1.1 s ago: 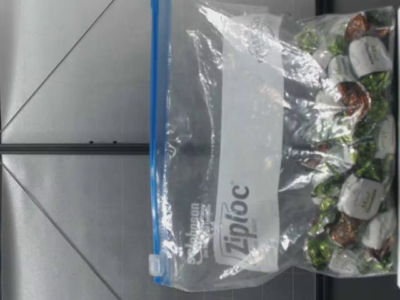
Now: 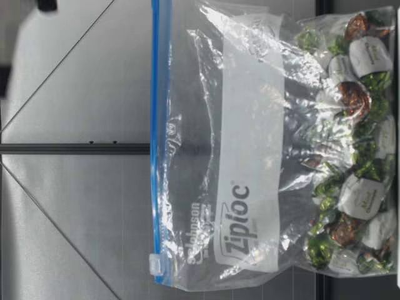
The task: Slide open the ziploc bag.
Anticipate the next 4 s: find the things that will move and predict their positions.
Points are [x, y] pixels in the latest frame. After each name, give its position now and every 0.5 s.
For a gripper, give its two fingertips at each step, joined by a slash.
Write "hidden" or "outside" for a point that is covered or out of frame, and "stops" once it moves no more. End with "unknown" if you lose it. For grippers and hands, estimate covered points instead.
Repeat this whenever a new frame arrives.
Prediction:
clear ziploc bag of candies: [270, 144] [270, 144] [270, 143] [270, 142] [271, 143] [272, 143] [273, 144] [273, 149] [273, 154]
robot's right gripper: outside/[3, 89] [41, 239]/[82, 217] [91, 280]/[127, 252] [136, 279]/[164, 251] [150, 267]/[156, 261] [163, 196]/[165, 195] [175, 84]/[177, 87] [172, 5]/[174, 9] [175, 2]/[177, 6]

